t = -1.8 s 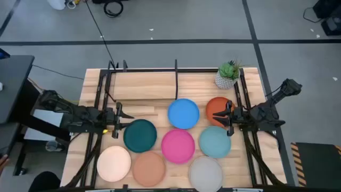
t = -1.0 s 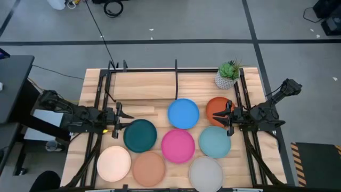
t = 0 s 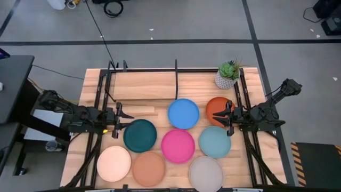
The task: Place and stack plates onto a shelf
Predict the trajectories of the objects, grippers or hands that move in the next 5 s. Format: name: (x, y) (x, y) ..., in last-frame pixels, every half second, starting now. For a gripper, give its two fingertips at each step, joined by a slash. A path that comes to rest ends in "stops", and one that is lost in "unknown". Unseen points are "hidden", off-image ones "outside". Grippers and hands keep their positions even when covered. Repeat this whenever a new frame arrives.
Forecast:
robot's left gripper: (134, 118)/(134, 123) (134, 118)/(134, 123) (134, 118)/(134, 123) (134, 118)/(134, 123) (132, 110)/(132, 115) (132, 118)/(130, 123) (132, 120)/(130, 125) (131, 115)/(131, 120) (132, 108)/(132, 113) stops
robot's right gripper: (212, 117)/(212, 114) (212, 117)/(212, 115) (212, 117)/(212, 114) (212, 117)/(212, 114) (212, 117)/(212, 114) (215, 114)/(215, 111) (207, 118)/(207, 115) (196, 121)/(197, 118) (192, 127)/(191, 120) (197, 126)/(194, 122) (195, 122)/(195, 122)

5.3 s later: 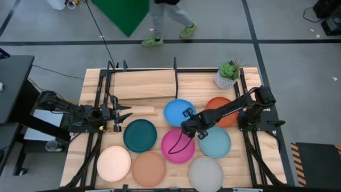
blue plate: (180, 113) (162, 106) (156, 97) (154, 90) (157, 85) (159, 82) stops
robot's right gripper: (190, 124)/(190, 124) (172, 118)/(172, 118) (167, 103)/(167, 103) (166, 97)/(166, 97) (168, 94)/(168, 93) (170, 95)/(168, 93) (165, 123)/(162, 120) (163, 135)/(159, 132) (159, 137)/(156, 135) (157, 135)/(154, 134) (154, 134)/(154, 134)

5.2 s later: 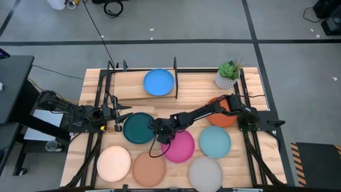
dark teal plate: (140, 128) (140, 122) (146, 102) (153, 83) (155, 80) (157, 81) stops
gray plate: (206, 174) (206, 174) (206, 174) (206, 174) (206, 174) (206, 174) (206, 174) (206, 174) (206, 174) (202, 177) (198, 180)
robot's right gripper: (154, 133)/(154, 133) (154, 126)/(153, 126) (154, 107)/(154, 107) (161, 91)/(161, 91) (164, 91)/(164, 90) (164, 94)/(163, 92) (161, 104)/(160, 101) (184, 130)/(183, 127) (204, 132)/(204, 129) (206, 131)/(206, 129) (207, 127)/(207, 127)

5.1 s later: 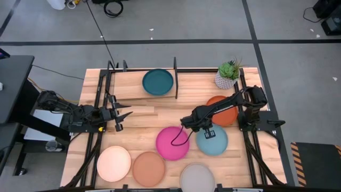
light blue plate: (212, 140) (204, 133) (177, 120) (167, 107) (161, 106) (148, 100) (152, 95) (156, 89) (159, 86) (160, 91) (160, 95)
robot's left gripper: (132, 106)/(133, 112) (132, 106)/(133, 112) (132, 107)/(133, 112) (136, 115)/(136, 120) (135, 113)/(136, 118) (136, 125)/(135, 130) (135, 122)/(135, 127) (136, 104)/(138, 109) (149, 102)/(150, 106) (152, 102)/(151, 105) (154, 100)/(152, 102)
robot's right gripper: (208, 125)/(208, 124) (201, 118)/(201, 117) (178, 104)/(178, 103) (172, 92)/(172, 92) (165, 91)/(165, 91) (150, 83)/(150, 83) (145, 76)/(145, 76) (155, 69)/(155, 69) (164, 73)/(164, 73) (167, 76)/(167, 75) (166, 80)/(166, 80)

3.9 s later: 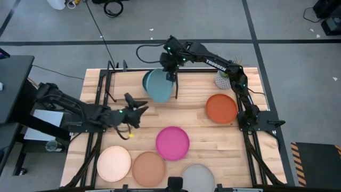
light blue plate: (159, 85) (160, 90) (160, 94) (161, 98) (161, 97) (152, 91) (136, 81) (130, 79) (129, 82) stops
robot's left gripper: (148, 102)/(149, 106) (152, 100)/(150, 103) (154, 102)/(152, 104) (155, 99)/(153, 100) (154, 100)/(153, 101) (146, 95)/(146, 96) (132, 88)/(132, 89) (127, 85)/(128, 87) (127, 88)/(128, 90) (133, 96)/(135, 102) (156, 120)/(154, 126)
robot's right gripper: (164, 72)/(164, 72) (165, 75)/(165, 75) (166, 79)/(166, 78) (165, 84)/(165, 84) (165, 82)/(165, 79) (173, 68)/(175, 61) (175, 71)/(176, 63) (175, 72)/(176, 65) (175, 73)/(176, 65) (175, 73)/(176, 65) (177, 104)/(176, 97)

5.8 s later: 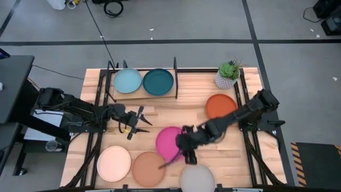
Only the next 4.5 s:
gray plate: (198, 181) (198, 181) (198, 181) (198, 180) (199, 179) (201, 170) (200, 164) (196, 152) (187, 142) (186, 140)
robot's left gripper: (152, 126)/(150, 132) (152, 129)/(149, 135) (152, 129)/(149, 135) (152, 128)/(149, 134) (151, 128)/(149, 134) (151, 128)/(149, 134) (151, 129)/(149, 135) (153, 132)/(151, 138) (163, 138)/(161, 142) (168, 134)/(166, 136)
robot's right gripper: (180, 155)/(180, 148) (189, 169)/(190, 162) (198, 168)/(199, 162) (200, 164)/(201, 158) (202, 162)/(203, 157) (206, 155)/(207, 151) (207, 147)/(207, 146) (202, 134)/(202, 134) (194, 127)/(194, 127) (193, 125)/(193, 125)

